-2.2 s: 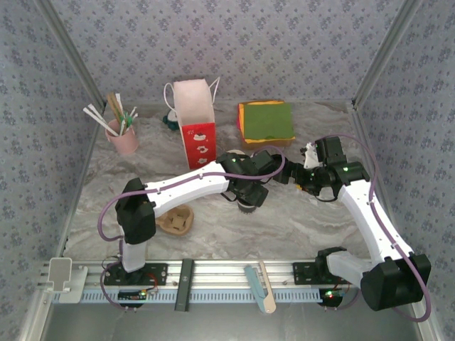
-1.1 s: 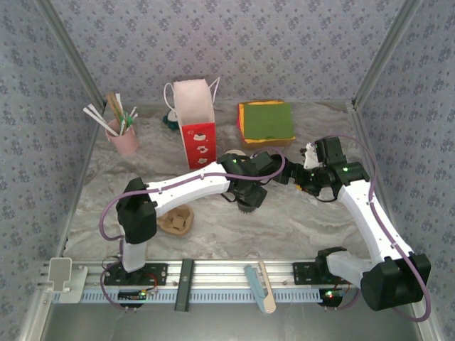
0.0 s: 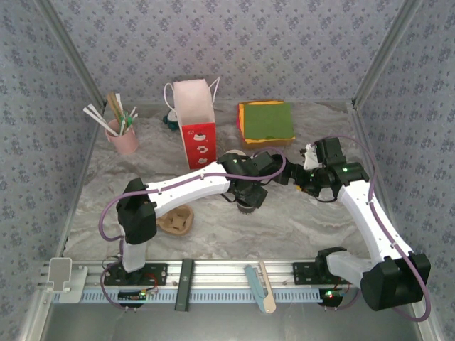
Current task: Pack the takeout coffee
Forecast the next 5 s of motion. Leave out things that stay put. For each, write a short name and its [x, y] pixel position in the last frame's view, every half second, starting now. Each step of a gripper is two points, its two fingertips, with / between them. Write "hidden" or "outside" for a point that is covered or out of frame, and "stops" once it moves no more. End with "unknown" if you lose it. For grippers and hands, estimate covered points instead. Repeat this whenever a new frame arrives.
robot's left gripper: [239, 190]/[256, 199] [239, 190]/[256, 200] [238, 190]/[256, 201] [238, 188]/[258, 199] [226, 181]/[246, 184] [226, 188]/[243, 187] [227, 188]/[243, 187] [228, 188]/[243, 187] [227, 188]/[243, 187] [227, 188]/[243, 187] [228, 192]/[241, 191]
robot's right gripper: [274, 178]/[295, 187] [274, 178]/[295, 187] [274, 178]/[295, 187] [272, 179]/[293, 187] [262, 186]/[278, 191] [255, 190]/[269, 193] [254, 191]/[266, 194] [253, 190]/[265, 192] [251, 187]/[262, 190] stops

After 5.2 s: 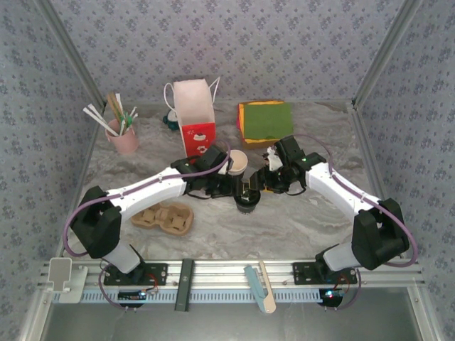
robot's right gripper: [251, 187]/[261, 190] [251, 188]/[261, 190] [252, 189]/[262, 191] [253, 192]/[261, 193] [252, 191]/[262, 193] [249, 194]/[261, 195] stops

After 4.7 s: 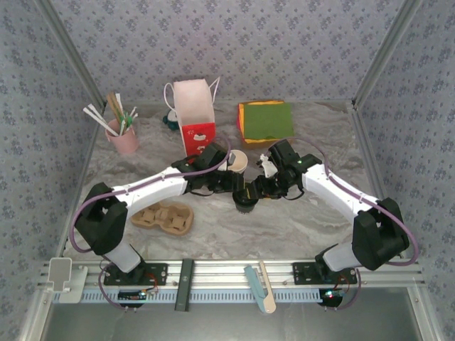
robot's right gripper: [250, 197]/[258, 198] [249, 197]/[258, 197] [249, 196]/[257, 197] [249, 190]/[259, 191] [250, 185]/[256, 186] [251, 187]/[256, 187] [250, 189]/[261, 190] [252, 197]/[262, 197] [252, 197]/[260, 197] [251, 193]/[262, 194] [249, 184]/[262, 184]

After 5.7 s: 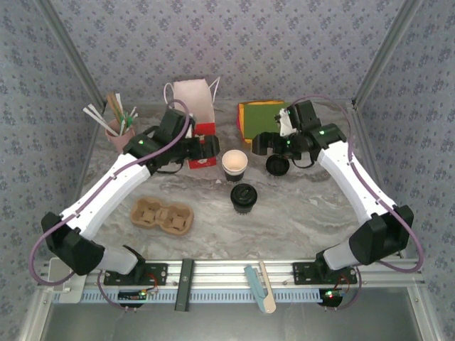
red paper bag: [196, 124] [196, 124] [200, 123] [197, 124] [198, 137] [198, 148] [194, 149] [191, 150] stops
robot's left gripper: [189, 151]/[214, 147] [162, 116]/[185, 109] [170, 109]/[186, 105] [174, 118]/[182, 116] [177, 128]/[178, 128] [181, 149]/[181, 149] [179, 152]/[182, 150] [171, 149]/[189, 140] [165, 149]/[184, 139] [142, 146]/[166, 132] [117, 196]/[133, 181]
robot's right gripper: [255, 149]/[278, 152] [253, 132]/[277, 136] [255, 131]/[280, 134] [256, 131]/[280, 134] [254, 132]/[278, 136] [247, 136]/[271, 139] [240, 142]/[264, 143] [240, 142]/[264, 143] [238, 143]/[262, 144] [236, 144]/[260, 144] [236, 152]/[260, 151]

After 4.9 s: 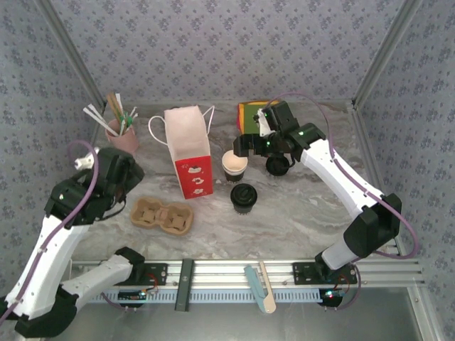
robot's left gripper: [118, 184]/[134, 169] [136, 222]/[146, 209] [143, 229]/[148, 220] [146, 227]/[150, 220] [147, 224]/[147, 224] [146, 216]/[146, 216] [147, 215]/[147, 214] [147, 217]/[152, 209] [154, 227]/[159, 219] stops
robot's right gripper: [237, 150]/[261, 150] [233, 159]/[257, 156] [228, 164]/[251, 160] stops

